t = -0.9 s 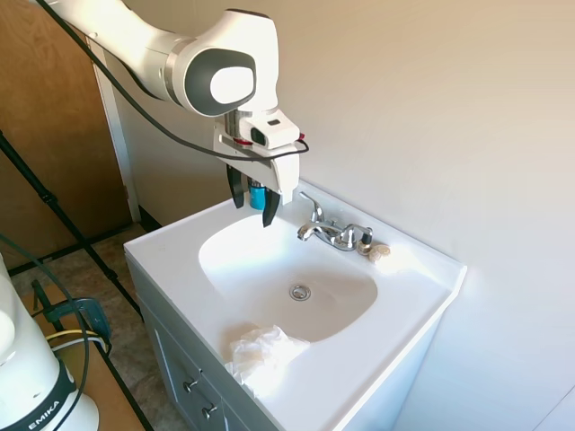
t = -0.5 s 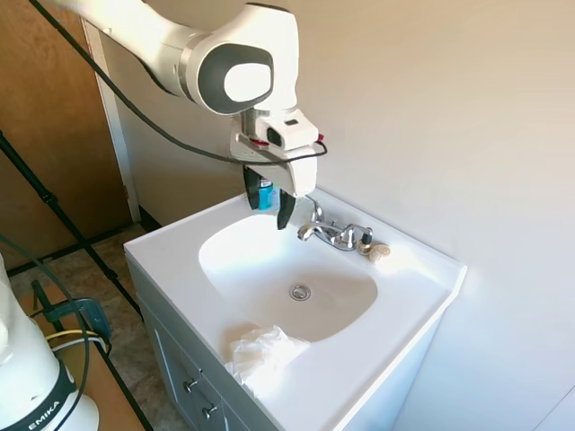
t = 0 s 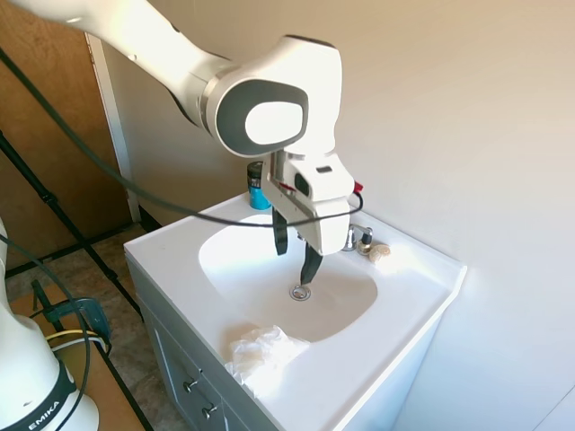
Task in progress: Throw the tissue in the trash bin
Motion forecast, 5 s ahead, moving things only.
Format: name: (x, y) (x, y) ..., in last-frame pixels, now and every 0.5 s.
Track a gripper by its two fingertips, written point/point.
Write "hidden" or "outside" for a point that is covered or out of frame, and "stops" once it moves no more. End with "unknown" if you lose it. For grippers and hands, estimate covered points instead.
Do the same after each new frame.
crumpled white tissue: (264, 358) (264, 358) (263, 361) (261, 365) (260, 365) (262, 349) (248, 270) (205, 198) (186, 188) (182, 203) (180, 214)
robot gripper with black fingers: (281, 254)/(303, 285) (270, 319)/(288, 354) (269, 338)/(286, 381) (269, 348)/(282, 385) (270, 352)/(277, 371) (270, 339)/(274, 345) (254, 259)/(257, 263) (209, 187)/(213, 190) (190, 178)/(194, 180) (187, 194)/(190, 196) (185, 206)/(188, 208)

